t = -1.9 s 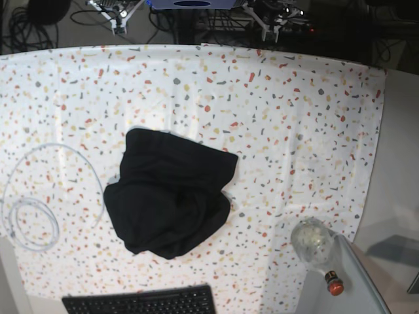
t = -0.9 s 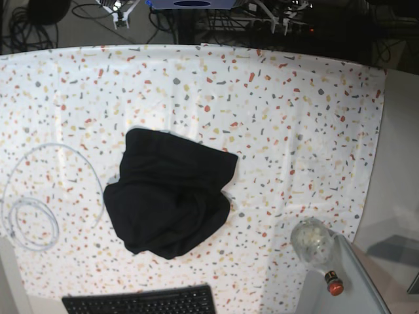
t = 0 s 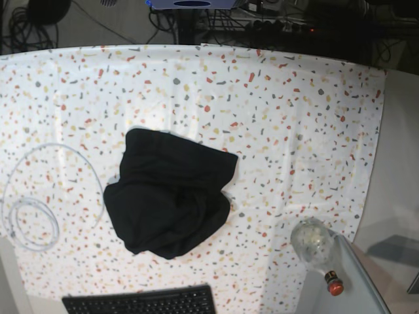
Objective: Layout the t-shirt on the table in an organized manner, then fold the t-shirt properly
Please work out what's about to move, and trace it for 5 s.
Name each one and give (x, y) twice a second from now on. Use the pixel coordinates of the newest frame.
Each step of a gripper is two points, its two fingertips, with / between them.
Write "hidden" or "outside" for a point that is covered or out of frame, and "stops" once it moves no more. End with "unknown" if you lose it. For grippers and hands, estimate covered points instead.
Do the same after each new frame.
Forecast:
black t-shirt: (169, 192) (169, 192) (169, 192) (169, 192) (168, 192) (166, 192) (166, 192) (165, 192) (163, 193) (165, 209) (110, 235)
robot's left gripper: outside (321, 24)/(321, 24) (315, 142)/(305, 143) (251, 169)/(239, 170) (224, 180)/(213, 179) (204, 200)/(203, 200) (206, 189)/(206, 189) (242, 172)/(206, 167) (214, 170)/(179, 165) (188, 203)/(186, 202) (96, 299)/(93, 298)
robot's right gripper: outside (73, 14)/(73, 14) (69, 89)/(69, 89) (94, 114)/(69, 120) (104, 122)/(79, 127) (106, 112)/(83, 117) (105, 108)/(81, 113) (106, 111)/(82, 116) (106, 109)/(82, 115) (107, 108)/(83, 113) (106, 118)/(82, 124)

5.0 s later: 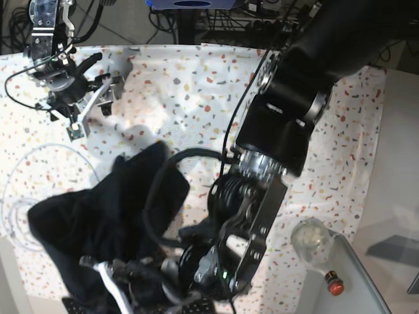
black t-shirt: (110, 235) (131, 213) (142, 202) (153, 191) (152, 179) (122, 166) (110, 180) (65, 198) (69, 201) (77, 213) (145, 184)
robot's left gripper: (96, 299)/(93, 298) (169, 203)/(167, 202) (260, 130)/(225, 125) (329, 124)/(297, 120) (290, 130)/(278, 124) (209, 150)/(202, 145) (302, 145)/(294, 143) (326, 126)/(318, 125) (325, 126)/(317, 125) (329, 133)/(321, 131) (327, 129)/(319, 128)
robot's right gripper: (106, 118)/(82, 124) (102, 135)/(77, 140) (102, 143)/(77, 145) (139, 137)/(119, 133) (110, 129)/(109, 128) (51, 132)/(50, 132) (35, 228)/(34, 228) outside (7, 302)/(6, 302) (128, 235)/(127, 235) (151, 220)/(127, 226)

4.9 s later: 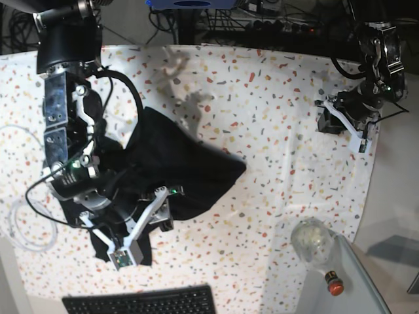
black t-shirt: (145, 184) (144, 184) (144, 184) (161, 182) (178, 179) (180, 190) (159, 221) (137, 251) (121, 256) (133, 210) (148, 176)
robot's left gripper: (329, 131)/(320, 129) (245, 134)/(217, 122) (187, 130)/(162, 127) (165, 125)/(165, 124) (265, 158)/(265, 158) (297, 161)/(296, 161) (297, 162)/(296, 162) (303, 275)/(302, 275) outside (284, 135)/(283, 134) (287, 110)/(286, 110)
robot's right gripper: (170, 230)/(144, 236) (100, 176)/(78, 177) (99, 162)/(78, 164) (71, 163)/(51, 162) (89, 193)/(69, 192) (114, 142)/(94, 145) (149, 136)/(136, 140) (53, 219)/(52, 219) outside (29, 132)/(28, 132) (33, 144)/(12, 142)

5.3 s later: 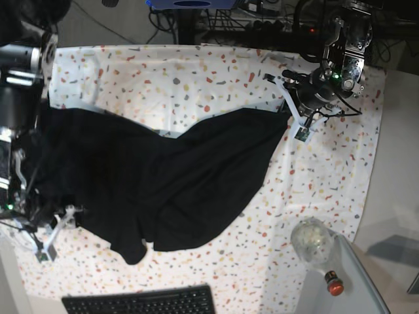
black t-shirt: (148, 176) (148, 174) (150, 172) (155, 161) (152, 149) (152, 149) (151, 151) (142, 177) (116, 247) (126, 254) (168, 199)
robot's left gripper: (286, 110)/(285, 110) (286, 106)/(285, 106) (285, 107)/(285, 107) (286, 109)/(285, 109) (286, 110)/(285, 109) (286, 109)/(285, 109) (286, 108)/(285, 108) (285, 172)/(285, 171) outside (281, 290)/(280, 289) (302, 133)/(302, 132)
robot's right gripper: (77, 223)/(57, 224) (87, 206)/(71, 207) (63, 215)/(63, 215) (37, 116)/(36, 116) (48, 83)/(29, 85) (87, 158)/(70, 166) (78, 153)/(75, 154) (27, 203)/(26, 204) outside outside (39, 117)/(38, 117)

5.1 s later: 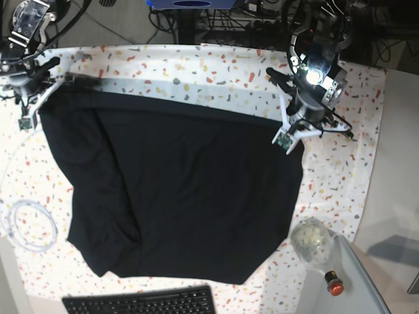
black t-shirt: (178, 184) (176, 176) (174, 170) (173, 170) (163, 168) (150, 163) (147, 162) (148, 159) stops
robot's left gripper: (307, 124)/(306, 124) (302, 98)/(301, 98) (301, 90)/(301, 90) (301, 90)/(301, 90) (295, 90)/(294, 90) (293, 89)/(292, 89) (296, 90)/(289, 85) (340, 102)/(298, 94) (336, 67)/(309, 74) (310, 81)/(280, 84) (290, 80)/(290, 80)
robot's right gripper: (40, 108)/(39, 108) (16, 122)/outside (77, 180)/(61, 182) (71, 168)/(70, 168) (1, 164)/(0, 164) outside outside outside outside outside (43, 83)/(30, 82)

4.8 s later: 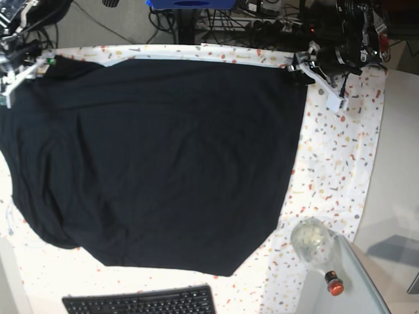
black t-shirt: (149, 157) (149, 156) (148, 154) (143, 150) (143, 150) (143, 150) (143, 150) (144, 151) (145, 152) (161, 152) (161, 152)
robot's left gripper: (294, 79)/(285, 80) (291, 80)/(291, 80) (295, 88)/(295, 88) (299, 85)/(299, 85) (316, 77)/(308, 78) (311, 80)/(281, 83) (286, 85)/(257, 86) (266, 74)/(247, 74) (270, 80)/(269, 80) (302, 87)/(302, 87) (303, 86)/(303, 86)
robot's right gripper: (32, 83)/(19, 82) (52, 78)/(39, 77) (40, 64)/(39, 64) (36, 57)/(35, 57) (44, 60)/(42, 60) (43, 60)/(42, 60) (43, 60)/(42, 61) (44, 60)/(42, 61) (51, 60)/(50, 60) (69, 62)/(68, 63) (41, 63)/(29, 61)

